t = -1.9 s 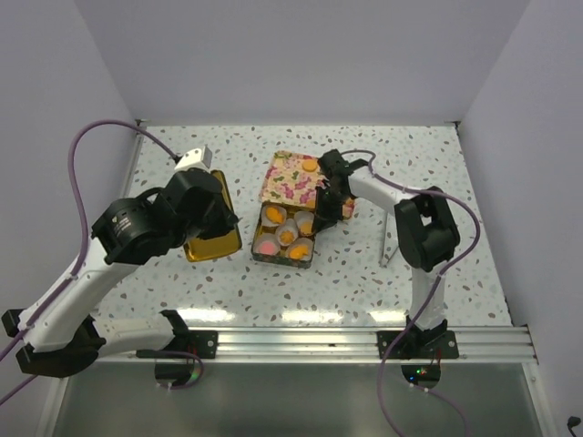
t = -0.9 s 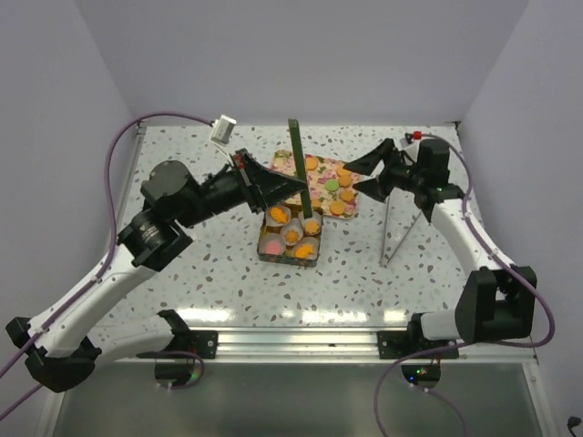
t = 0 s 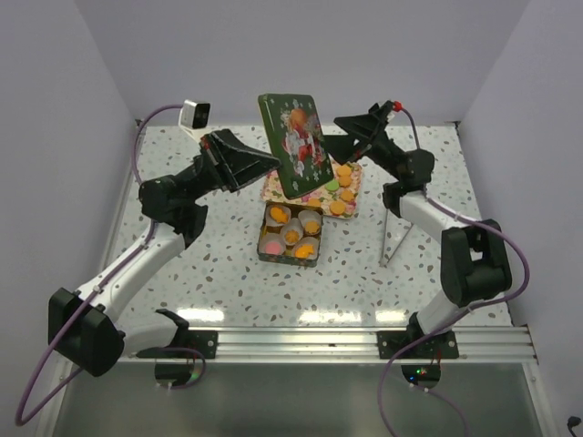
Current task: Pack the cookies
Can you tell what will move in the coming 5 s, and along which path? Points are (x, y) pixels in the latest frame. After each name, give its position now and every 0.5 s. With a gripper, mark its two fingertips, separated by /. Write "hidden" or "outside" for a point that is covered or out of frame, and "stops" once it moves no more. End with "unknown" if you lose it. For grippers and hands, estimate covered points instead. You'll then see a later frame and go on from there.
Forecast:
green Santa tin lid with gold interior: (295, 146) (292, 152) (291, 155) (285, 157) (283, 157) (282, 158) (290, 155) (300, 161) (315, 160) (308, 172) (293, 196)
robot's left gripper: (280, 159)/(280, 159) (279, 167)/(279, 167) (277, 168)/(277, 168) (269, 173)/(269, 173) (269, 172)/(269, 172) (267, 174)/(267, 174) (264, 175)/(264, 175) (264, 177)/(264, 177) (276, 160)/(276, 160) (278, 182)/(283, 174) (264, 199)/(271, 192)
robot's right gripper: (335, 119)/(318, 136) (333, 129)/(317, 142) (336, 147)/(319, 158) (326, 139)/(314, 153) (309, 144)/(302, 159) (310, 137)/(302, 151) (311, 146)/(303, 153) (317, 163)/(313, 166) (324, 159)/(324, 163) (300, 192)/(301, 193) (287, 209)/(288, 210)

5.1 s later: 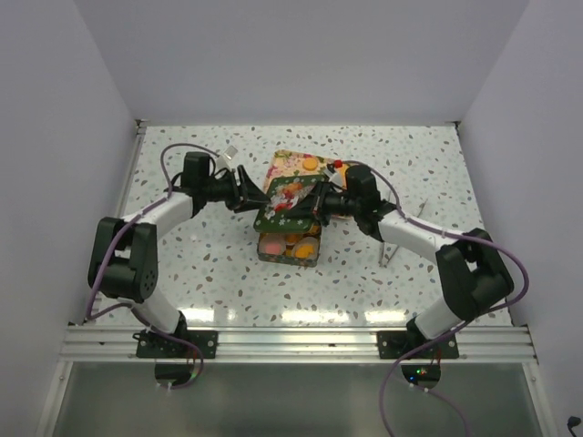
green Santa tin lid with gold interior: (290, 204) (287, 216) (292, 227) (297, 230) (299, 232) (300, 234) (300, 234) (301, 234) stops
square tin with cookies in paper cups: (291, 235) (291, 235) (292, 236) (296, 238) (299, 239) stops
robot's left gripper: (262, 206)/(270, 200) (258, 218)/(264, 215) (262, 225)/(267, 222) (268, 229)/(272, 227) (269, 230)/(273, 228) (269, 231)/(273, 229) (270, 229)/(274, 228) (271, 230)/(275, 229) (271, 229)/(277, 229) (274, 232)/(281, 232) (270, 235)/(279, 234)
robot's right gripper: (286, 214)/(286, 216) (283, 225)/(284, 227) (288, 235)/(295, 243) (289, 238)/(306, 250) (301, 245)/(325, 253) (316, 254)/(344, 259) (323, 239)/(339, 243) (325, 241)/(338, 245) (324, 244)/(334, 247) (329, 248)/(340, 251) (329, 247)/(340, 250)

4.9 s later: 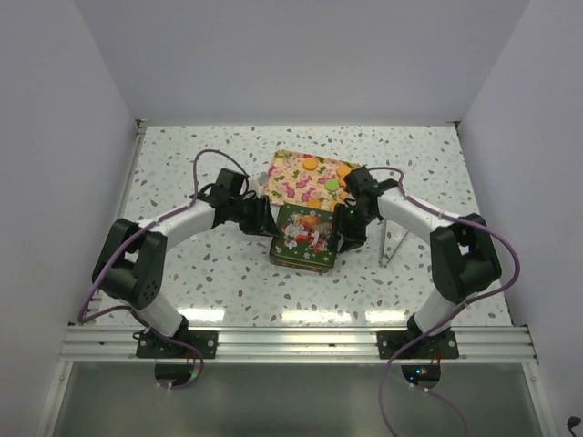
robot's left gripper: (272, 234)/(279, 233) (268, 236)/(281, 234) (269, 237)/(282, 234) (271, 236)/(280, 234) (270, 237)/(280, 236) (264, 250)/(274, 248) (264, 251)/(272, 249) (264, 250)/(272, 248) (245, 256)/(266, 251) (233, 227)/(258, 221) (194, 208)/(223, 200)
robot's right gripper: (329, 248)/(340, 251) (326, 245)/(338, 247) (319, 241)/(330, 243) (319, 244)/(330, 246) (319, 244)/(330, 246) (318, 245)/(329, 246) (318, 245)/(329, 247) (318, 245)/(329, 247) (309, 240)/(330, 243) (307, 216)/(337, 220) (337, 216)/(361, 212)

